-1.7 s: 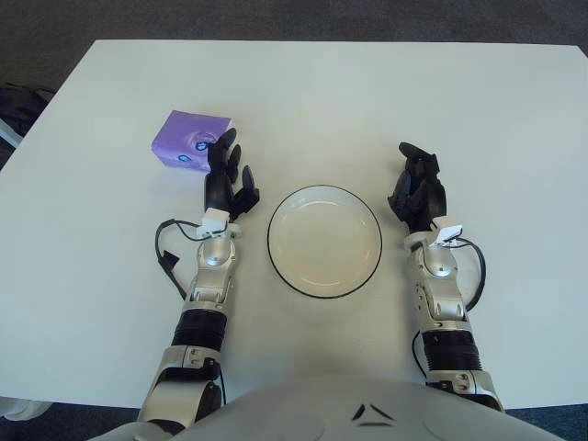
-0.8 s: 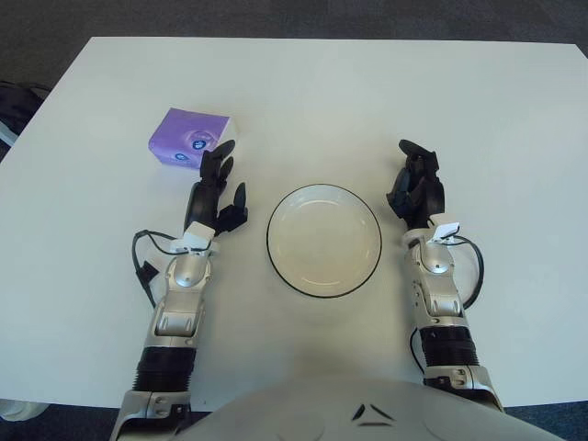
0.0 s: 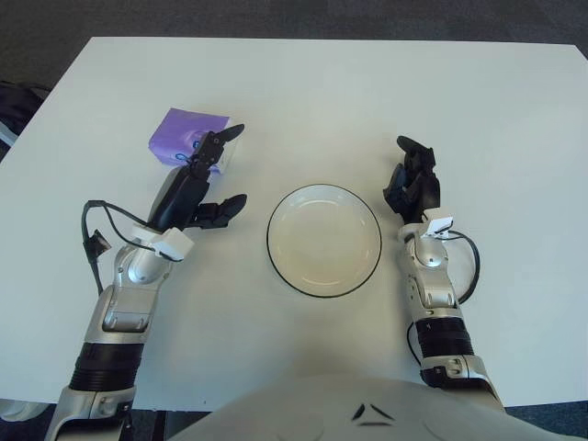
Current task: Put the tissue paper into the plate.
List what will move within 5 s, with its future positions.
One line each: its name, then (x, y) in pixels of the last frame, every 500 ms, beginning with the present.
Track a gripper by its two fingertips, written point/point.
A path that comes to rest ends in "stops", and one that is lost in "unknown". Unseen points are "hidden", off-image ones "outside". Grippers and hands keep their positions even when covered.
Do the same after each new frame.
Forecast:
left gripper: (245, 196)/(243, 126) (225, 180)/(226, 103) (205, 165)/(208, 80) (189, 153)/(195, 64) (191, 155)/(203, 77) (193, 158)/(211, 89) (195, 161)/(219, 102) (194, 170)/(223, 114) (193, 175)/(227, 119) (193, 174)/(229, 118) (191, 167)/(226, 112)
right gripper: (400, 164)/(398, 139) (397, 161)/(395, 135) (394, 157)/(392, 132) (391, 154)/(390, 128) (392, 153)/(390, 127) stops

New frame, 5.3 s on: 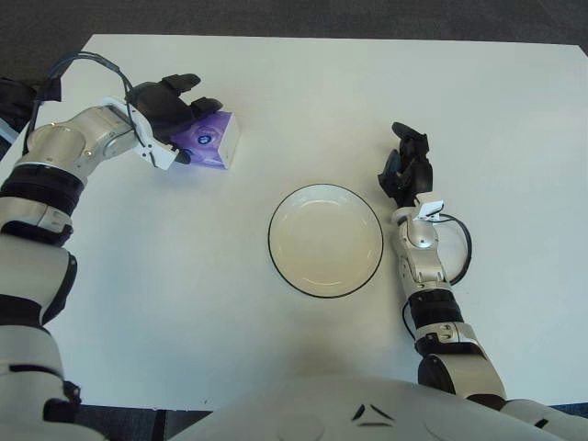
purple tissue pack: (199, 136) (201, 131) (202, 129) (203, 129) (203, 129) (203, 129) (205, 128) (207, 126) (207, 125) (207, 123) (211, 120)
left gripper: (189, 161)/(221, 105) (192, 146)/(218, 86) (195, 144)/(217, 82) (196, 145)/(218, 83) (198, 146)/(219, 86) (201, 149)/(222, 92) (210, 156)/(227, 102) (215, 153)/(229, 100) (217, 152)/(227, 99) (217, 150)/(224, 99) (220, 147)/(227, 96)

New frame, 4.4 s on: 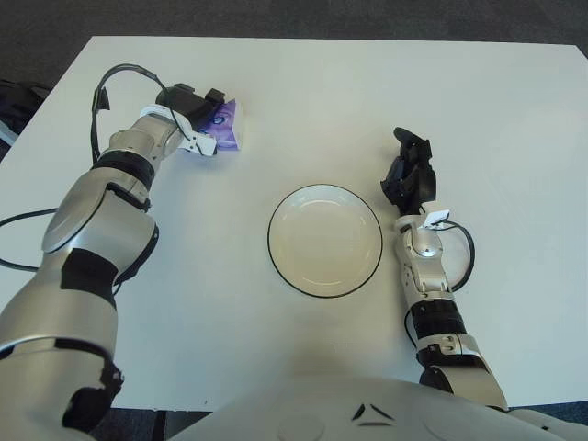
purple tissue pack: (206, 124) (210, 120) (214, 117) (219, 113) (255, 107) (287, 111) (299, 158) (305, 189) (303, 196) (300, 202) (303, 208)
left gripper: (216, 151)/(223, 100) (219, 148)/(227, 96) (223, 145)/(230, 93) (226, 141)/(233, 89) (254, 141)/(274, 80) (276, 149)/(309, 84) (281, 189)/(327, 137) (281, 214)/(336, 172) (277, 219)/(332, 179) (272, 223)/(329, 186) (275, 228)/(332, 192)
right gripper: (398, 156)/(395, 130) (397, 157)/(391, 132) (397, 158)/(387, 135) (396, 159)/(383, 138) (394, 159)/(380, 139) (392, 159)/(377, 140) (393, 158)/(378, 139) (394, 157)/(379, 138) stops

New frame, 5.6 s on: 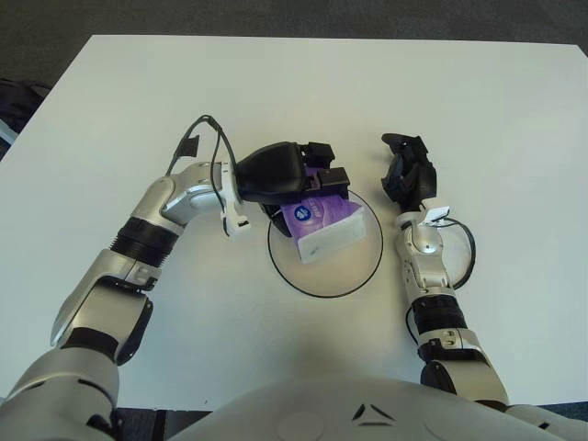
purple tissue pack: (318, 214) (325, 220) (325, 218) (322, 235) stops
left gripper: (291, 235)/(347, 197) (298, 242)/(355, 203) (296, 242)/(354, 201) (285, 243)/(362, 194) (282, 238)/(360, 187) (279, 233)/(359, 180) (261, 185)/(319, 128) (240, 127)/(270, 66) (221, 79)/(228, 18) (207, 73)/(214, 28) (213, 99)/(214, 54)

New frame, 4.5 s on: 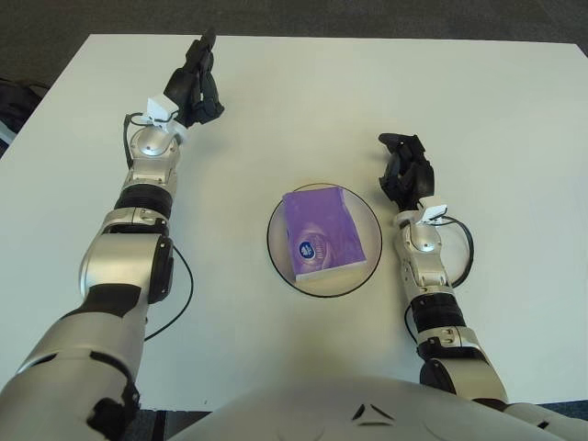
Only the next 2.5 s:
left gripper: (207, 73)/(214, 28) (213, 99)/(214, 54) (220, 125)/(215, 79) (226, 152)/(215, 104) stops

